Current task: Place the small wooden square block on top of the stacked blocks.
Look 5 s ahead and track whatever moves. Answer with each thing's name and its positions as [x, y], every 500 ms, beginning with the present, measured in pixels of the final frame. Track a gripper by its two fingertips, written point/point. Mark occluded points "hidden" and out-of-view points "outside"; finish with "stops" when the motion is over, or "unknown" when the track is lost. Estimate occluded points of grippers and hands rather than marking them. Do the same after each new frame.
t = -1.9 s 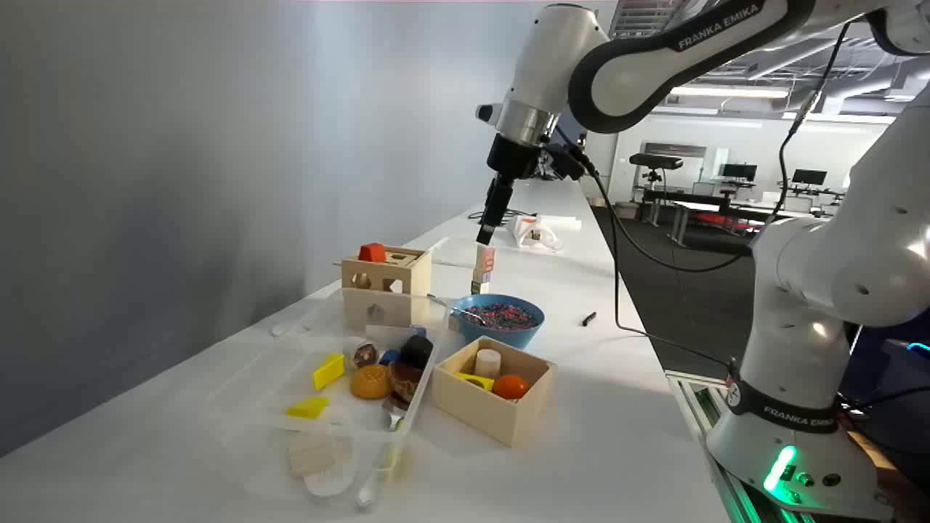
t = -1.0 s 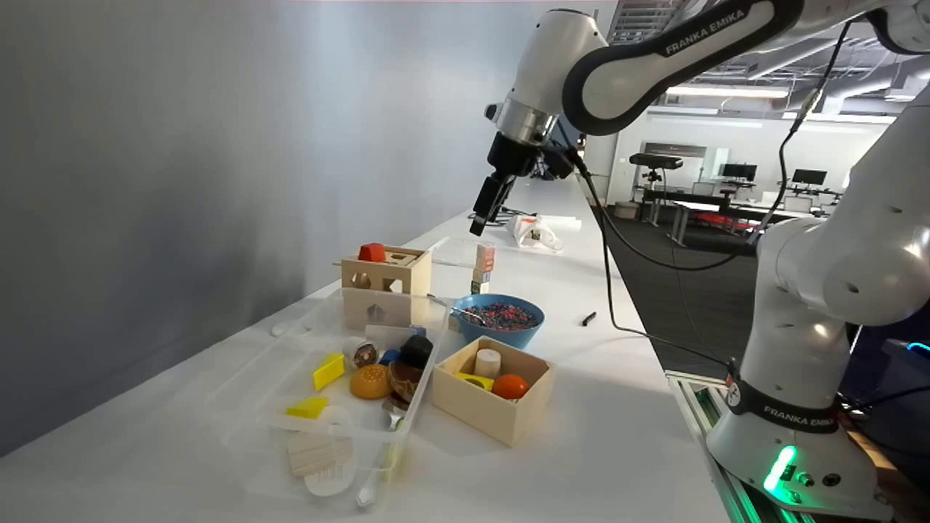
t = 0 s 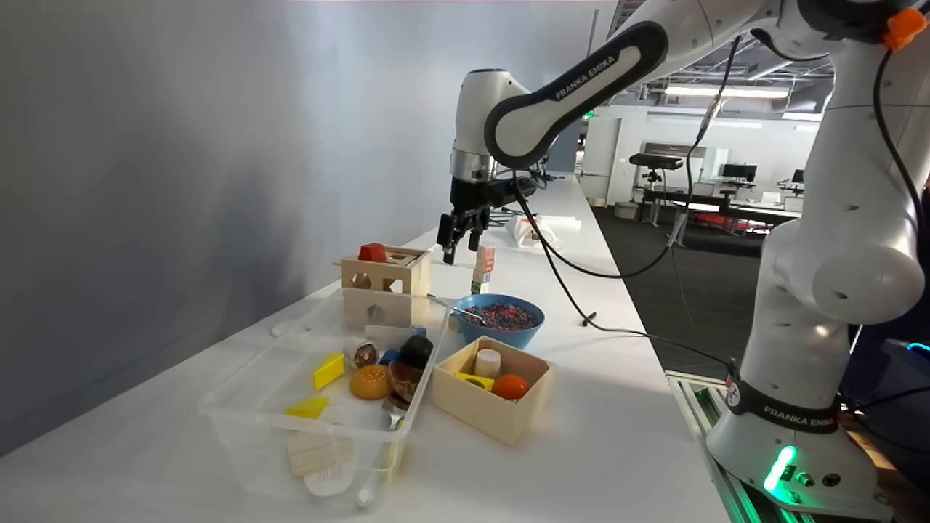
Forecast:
small wooden square block: hidden hidden hidden hidden hidden hidden hidden hidden hidden [484, 250] [501, 217]
gripper: [472, 249]/[449, 262] [466, 255]/[444, 268] [457, 273]/[435, 287] [459, 292]/[440, 306] [468, 303]/[448, 317] [477, 308]/[453, 320] [472, 314]/[455, 321] [468, 315]/[458, 319] [470, 284]/[460, 288] [488, 239]/[477, 242] [501, 216]/[490, 218]

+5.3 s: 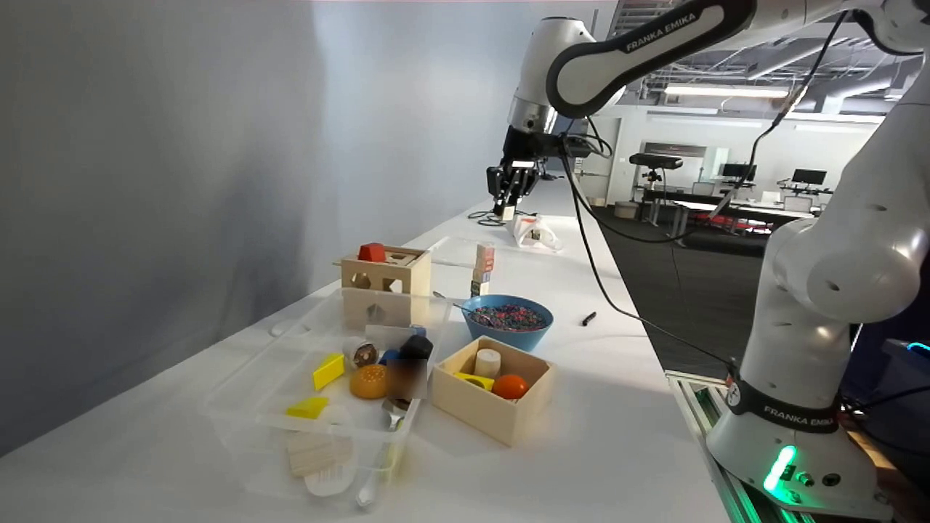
small wooden square block: [507, 214] [514, 214] [508, 218] [501, 222] [498, 227] [497, 230] stops
gripper: [508, 212]/[498, 213] [519, 213]/[508, 214] [505, 217]/[495, 218] [502, 224]/[492, 226] [499, 229]/[489, 231] stops

